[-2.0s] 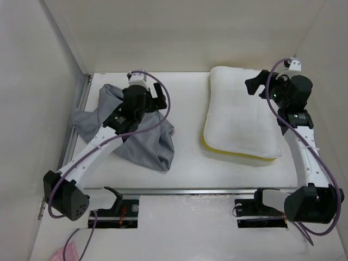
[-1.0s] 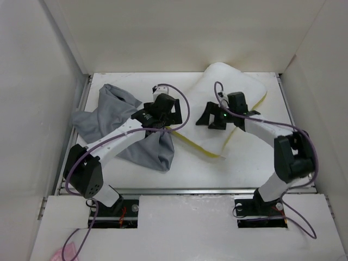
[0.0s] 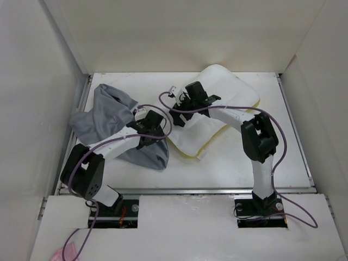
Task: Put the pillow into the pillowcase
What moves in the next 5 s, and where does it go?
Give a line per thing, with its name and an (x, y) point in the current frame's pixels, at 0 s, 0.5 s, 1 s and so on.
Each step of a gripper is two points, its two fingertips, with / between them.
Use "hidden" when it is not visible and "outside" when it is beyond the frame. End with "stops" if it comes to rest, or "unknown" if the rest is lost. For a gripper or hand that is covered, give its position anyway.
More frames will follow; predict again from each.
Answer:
white pillow with yellow edge: (210, 110) (212, 116) (213, 123) (207, 126) (200, 119) (191, 111) (185, 103) (182, 99) (184, 104) (196, 109) (205, 108)
grey pillowcase: (120, 128) (119, 127) (118, 126) (117, 125) (115, 124) (113, 121) (113, 116) (113, 113) (117, 120) (123, 127) (129, 127)
robot's left gripper: (143, 144)/(159, 138) (144, 140)/(145, 140) (142, 121)/(143, 121) (145, 120)/(146, 119) (149, 125)/(150, 124) (151, 123)/(152, 123) (151, 129)/(152, 128) (148, 137)/(149, 137) (157, 128)/(172, 127) (141, 112)/(161, 107) (161, 109)/(178, 105)
robot's right gripper: (175, 123)/(182, 112) (200, 107)/(200, 107) (201, 104)/(201, 104) (177, 136)/(177, 136) (166, 115)/(166, 115) (155, 115)/(155, 115) (151, 95)/(151, 95) (151, 87)/(151, 87) (151, 102)/(151, 102) (164, 120)/(166, 119) (175, 118)/(188, 114)

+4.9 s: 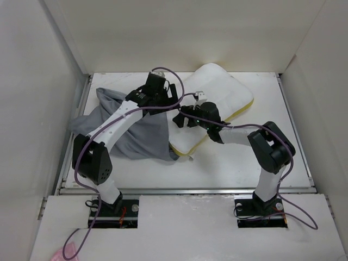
white pillow with yellow edge: (204, 108) (207, 108) (211, 109) (212, 109) (212, 109) (214, 108) (221, 107) (241, 109) (245, 110) (242, 109) (233, 107)
grey pillowcase: (129, 127) (130, 127) (135, 128) (136, 129) (136, 129) (136, 129) (139, 127) (146, 125) (147, 125) (147, 124) (144, 123)
robot's left gripper: (161, 110)/(178, 106) (176, 106)/(189, 103) (200, 100)/(207, 99) (182, 97)/(198, 97) (166, 108)/(183, 106) (167, 114)/(168, 114) (178, 102)/(179, 102) (186, 102)/(204, 104) (183, 127)/(202, 130) (185, 137)/(192, 138) (184, 124)/(185, 124)
robot's right gripper: (173, 118)/(186, 116) (189, 113)/(203, 110) (212, 108)/(228, 108) (215, 99)/(232, 101) (211, 96)/(228, 94) (194, 112)/(205, 107) (195, 100)/(195, 100) (209, 88)/(216, 89) (217, 118)/(233, 117) (219, 118)/(219, 118) (205, 115)/(205, 115)

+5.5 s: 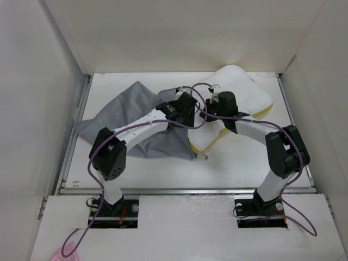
white pillow with yellow edge: (225, 106) (223, 105) (219, 102) (215, 97) (214, 95) (213, 99) (214, 103) (214, 103) (211, 106) (212, 112) (216, 117)
grey pillowcase: (141, 122) (141, 121) (141, 118) (138, 111) (140, 107) (140, 111) (140, 115) (140, 115) (135, 115) (134, 113) (136, 109)
robot's left gripper: (176, 122)/(189, 123) (183, 128)/(184, 128) (193, 118)/(194, 118) (184, 126)/(185, 126) (189, 124)/(190, 124) (186, 114)/(195, 115) (161, 91)/(177, 88) (170, 94)/(176, 94) (172, 93)/(173, 93) (191, 86)/(192, 86) (176, 105)/(195, 107)
robot's right gripper: (200, 114)/(200, 114) (200, 114)/(200, 114) (194, 100)/(194, 100) (195, 96)/(195, 96) (195, 92)/(195, 92) (187, 103)/(195, 108) (187, 84)/(202, 80) (192, 98)/(203, 92) (195, 97)/(195, 97) (185, 101)/(185, 101) (199, 97)/(212, 94)

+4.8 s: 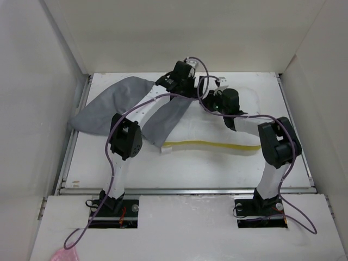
white pillow with yellow edge: (214, 116) (216, 117) (216, 117) (216, 116) (216, 115) (216, 115) (214, 113) (207, 109) (196, 109) stops
grey pillowcase: (135, 110) (137, 109) (137, 108) (136, 106) (136, 105) (135, 104) (134, 105) (131, 105) (131, 111) (134, 116) (134, 117)
robot's left gripper: (185, 94)/(202, 97) (156, 111)/(177, 110) (148, 149)/(167, 145) (152, 150)/(167, 146) (155, 137)/(166, 134) (153, 133)/(172, 130) (160, 131)/(166, 130) (170, 132)/(171, 132) (182, 134)/(190, 135) (167, 116)/(186, 115) (166, 111)/(178, 111)
robot's right gripper: (199, 101)/(200, 101) (198, 99)/(212, 88) (183, 139)/(192, 125) (184, 129)/(187, 125) (185, 126)/(186, 125) (185, 124)/(185, 124) (185, 123)/(185, 123) (177, 105)/(177, 105) (168, 108)/(174, 108) (189, 96)/(202, 96) (194, 101)/(208, 99)

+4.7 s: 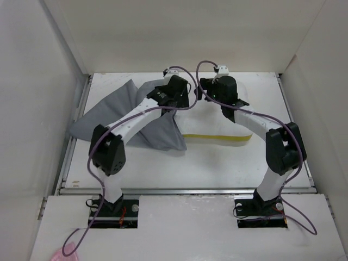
white pillow with yellow edge: (199, 110) (198, 112) (196, 113) (195, 115) (201, 116) (208, 121) (211, 128) (212, 124) (216, 108) stops
grey pillowcase: (134, 117) (134, 118) (137, 118) (144, 119) (164, 119) (174, 121) (171, 125) (173, 118) (176, 94) (176, 90) (175, 88)
robot's left gripper: (166, 104)/(183, 103) (169, 108)/(170, 108) (193, 99)/(194, 99) (207, 107)/(208, 107) (230, 100)/(231, 101) (211, 105)/(226, 113) (182, 113)/(201, 118) (168, 141)/(186, 142) (157, 103)/(174, 103) (167, 128)/(184, 132) (176, 123)/(191, 126)
robot's right gripper: (195, 91)/(209, 90) (198, 103)/(198, 103) (191, 105)/(191, 105) (194, 107)/(194, 107) (207, 102)/(207, 102) (214, 107)/(215, 108) (219, 94)/(234, 100) (218, 107)/(234, 111) (216, 113)/(233, 112) (208, 134)/(222, 128) (210, 128)/(210, 128)

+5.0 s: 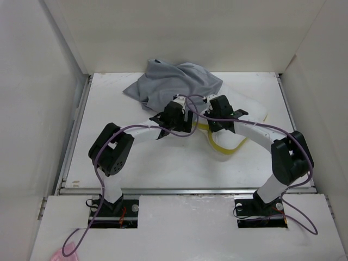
white pillow with yellow edge: (216, 106) (215, 105) (212, 105) (202, 102) (182, 102) (167, 105) (163, 106) (163, 106) (164, 114) (180, 140) (179, 141)
grey pillowcase: (175, 88) (174, 88) (173, 88) (168, 88) (152, 97) (137, 103) (128, 104) (128, 105) (128, 112) (136, 133) (136, 133)
robot's left gripper: (176, 123)/(191, 126) (178, 119)/(187, 120) (178, 119)/(187, 121) (183, 118)/(184, 118) (191, 124)/(192, 124) (193, 134)/(194, 135) (182, 128)/(200, 135) (157, 87)/(177, 84) (168, 113)/(169, 113) (168, 127)/(181, 128) (174, 109)/(187, 113)
robot's right gripper: (210, 128)/(210, 128) (208, 126)/(208, 126) (204, 123)/(205, 123) (199, 116)/(199, 116) (192, 93)/(192, 93) (178, 100)/(179, 100) (184, 96)/(199, 98) (193, 90)/(208, 89) (192, 108)/(206, 106) (201, 117)/(217, 114) (211, 121)/(228, 118)

